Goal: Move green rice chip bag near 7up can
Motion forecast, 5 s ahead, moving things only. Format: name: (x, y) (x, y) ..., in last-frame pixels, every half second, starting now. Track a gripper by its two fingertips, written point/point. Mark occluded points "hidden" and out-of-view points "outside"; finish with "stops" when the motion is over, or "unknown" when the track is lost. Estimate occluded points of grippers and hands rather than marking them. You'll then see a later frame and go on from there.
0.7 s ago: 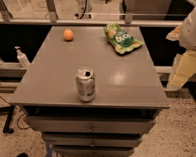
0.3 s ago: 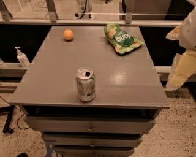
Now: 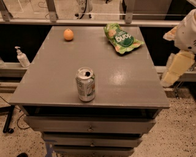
green rice chip bag: (122, 39) (122, 39) (122, 39) (122, 39) (122, 39) (122, 39) (122, 39) (122, 38) (119, 38) (117, 38) (114, 39)
gripper with yellow fingers: (163, 85)/(164, 37) (146, 72)/(152, 34) (132, 59)/(143, 28) (122, 50)/(135, 24) (114, 44)/(127, 23) (109, 42)/(121, 24) (109, 42)/(119, 25) (110, 38)/(115, 30) (109, 38)/(113, 30) (108, 37)/(111, 30) (106, 39)/(109, 30)

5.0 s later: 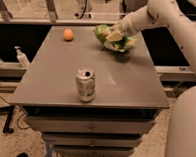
green rice chip bag: (114, 39) (113, 43) (111, 50) (110, 59) (110, 66) (113, 71) (115, 73) (116, 75) stops
gripper with yellow fingers: (106, 39)/(109, 30) (106, 43)/(108, 33) (105, 50)/(106, 40) (104, 60)/(105, 48) (104, 67)/(104, 55) (107, 72)/(106, 59) (111, 78)/(106, 60) (117, 86)/(106, 60) (126, 85)/(113, 54) (139, 77)/(128, 42) (156, 61)/(151, 25)

